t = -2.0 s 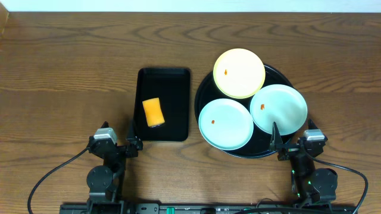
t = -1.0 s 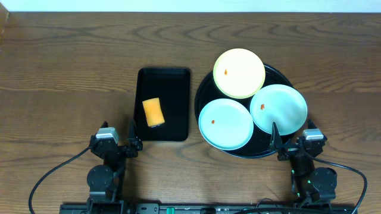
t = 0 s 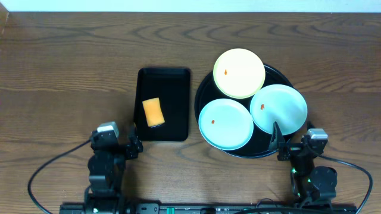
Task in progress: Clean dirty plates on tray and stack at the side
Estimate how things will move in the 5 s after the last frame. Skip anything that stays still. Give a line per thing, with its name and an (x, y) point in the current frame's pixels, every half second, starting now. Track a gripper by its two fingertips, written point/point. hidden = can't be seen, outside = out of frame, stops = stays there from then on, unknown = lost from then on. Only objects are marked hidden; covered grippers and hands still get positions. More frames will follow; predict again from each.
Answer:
robot's left gripper: (109, 129)/(133, 125) (109, 114)/(134, 109) (113, 117)/(138, 112) (127, 102)/(150, 99) (140, 108)/(160, 106) (146, 118)/(159, 116) (152, 118)/(153, 117) (151, 113)/(152, 113) (142, 108)/(161, 105) (146, 108)/(164, 107) (145, 108)/(163, 106)
robot's right gripper: (275, 123)/(306, 123) (278, 114)/(308, 118) (268, 113)/(297, 117) (256, 117)/(278, 121) (251, 118)/(270, 123) stops

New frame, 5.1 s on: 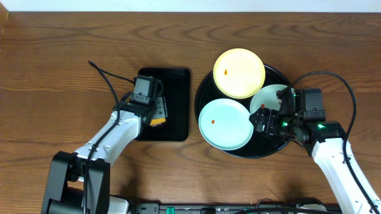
yellow sponge: (155, 113) (155, 113) (155, 112) (156, 112) (159, 111) (164, 109) (168, 101) (168, 100) (188, 104) (213, 110) (211, 118)
robot's left gripper: (144, 108)/(162, 106) (147, 112)/(162, 110) (148, 111)/(162, 109) (148, 111)/(162, 109) (155, 110)/(158, 110) (165, 106)/(166, 106) (168, 99)/(169, 99) (168, 99)/(169, 99) (181, 100)/(182, 100) (211, 108)/(212, 109) (216, 120)/(217, 121)
robot's right gripper: (250, 118)/(270, 123) (250, 118)/(270, 122) (250, 118)/(270, 122) (250, 118)/(270, 122) (250, 118)/(270, 123) (250, 118)/(269, 123) (249, 123)/(262, 126) (244, 127)/(258, 130) (244, 133)/(246, 134) stops

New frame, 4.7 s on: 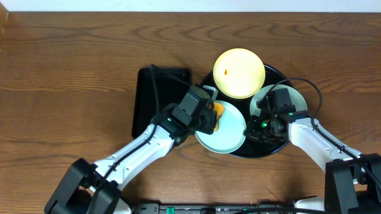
yellow sponge: (214, 116) (210, 119) (204, 109) (194, 106) (184, 104) (174, 102) (165, 106) stops
light blue plate: (220, 127) (220, 127) (220, 127) (219, 127) (219, 128) (219, 128) (216, 124) (228, 114) (245, 103) (249, 117) (250, 124)
robot's left gripper: (214, 115)/(215, 115) (208, 121)/(209, 121) (201, 108)/(203, 108) (216, 115)/(217, 115) (203, 106)/(204, 106) (173, 100)/(174, 100) (161, 105)/(162, 105) stops
robot's right gripper: (244, 133)/(244, 133) (244, 133)/(244, 133) (244, 134)/(244, 134) (244, 134)/(244, 134) (244, 134)/(244, 134) (242, 133)/(247, 135) (240, 127)/(240, 127) (250, 115)/(250, 115) (268, 93)/(268, 93) (263, 90)/(263, 90) (264, 117)/(278, 117)

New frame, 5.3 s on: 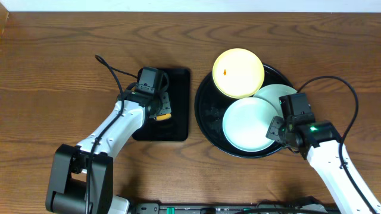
light blue plate: (250, 124) (250, 124) (248, 123) (241, 116) (241, 96) (239, 97) (268, 81) (338, 80) (335, 91) (330, 95) (330, 95)
light blue plate: (278, 109) (278, 109) (276, 107) (274, 106) (273, 106) (273, 106) (273, 106) (273, 106) (273, 106) (272, 106) (269, 106)
robot's right gripper: (272, 128)/(286, 135) (262, 134)/(272, 142) (265, 142)/(265, 142) (262, 128)/(262, 128) (269, 94)/(269, 94) (266, 90)/(266, 90) (295, 84)/(295, 84) (364, 103)/(364, 103) (354, 106)/(357, 112) (299, 109)/(306, 116) (284, 115)/(291, 119)

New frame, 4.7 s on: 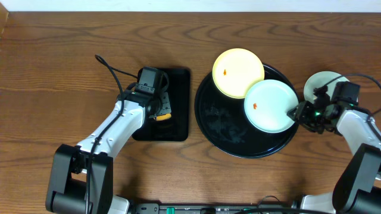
yellow sponge: (163, 108) (163, 108) (163, 108) (165, 104) (189, 104) (224, 118) (234, 128) (230, 127) (209, 117) (185, 105) (169, 97)
light blue plate: (271, 106) (267, 107) (254, 117) (244, 123) (236, 125) stops
yellow plate: (238, 73) (238, 73) (238, 73) (243, 72) (249, 72) stops
robot's left gripper: (160, 106)/(162, 106) (160, 106)/(162, 106) (160, 106)/(162, 106) (163, 104)/(164, 104) (188, 103)/(189, 103) (226, 117)/(227, 117) (235, 130)/(236, 130) (230, 126)/(231, 126) (222, 110)/(223, 110) (183, 90)/(184, 90) (169, 100)/(170, 100)
robot's right gripper: (288, 113)/(296, 119) (283, 121)/(289, 124) (277, 124)/(277, 124) (268, 128)/(268, 128) (261, 130)/(261, 130) stops

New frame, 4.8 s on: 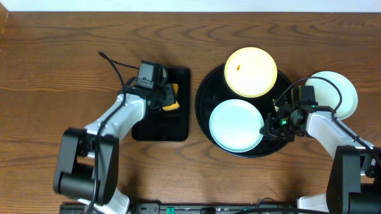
yellow sponge: (170, 97) (168, 97) (167, 97) (172, 95) (194, 94) (217, 102) (209, 98) (201, 95) (170, 96) stops
light blue plate: (236, 125) (236, 125) (236, 125) (236, 125) (236, 125) (236, 125) (236, 125) (235, 125) (233, 124) (234, 114) (261, 115)
robot's left gripper: (170, 97)/(171, 96) (169, 95)/(170, 95) (168, 95)/(169, 95) (170, 92)/(171, 92) (191, 87)/(192, 87) (231, 119)/(232, 119) (216, 111)/(216, 111) (198, 91)/(199, 91) (166, 92)/(167, 92) (165, 96)/(166, 96) (166, 96)/(166, 96)
robot's right gripper: (261, 132)/(261, 132) (261, 132)/(261, 132) (261, 131)/(261, 131) (261, 131)/(261, 131) (261, 131)/(261, 131) (261, 131)/(261, 131) (260, 131)/(260, 131) (259, 131)/(261, 132) (256, 130)/(256, 130) (258, 117)/(258, 117) (290, 114)/(290, 114)

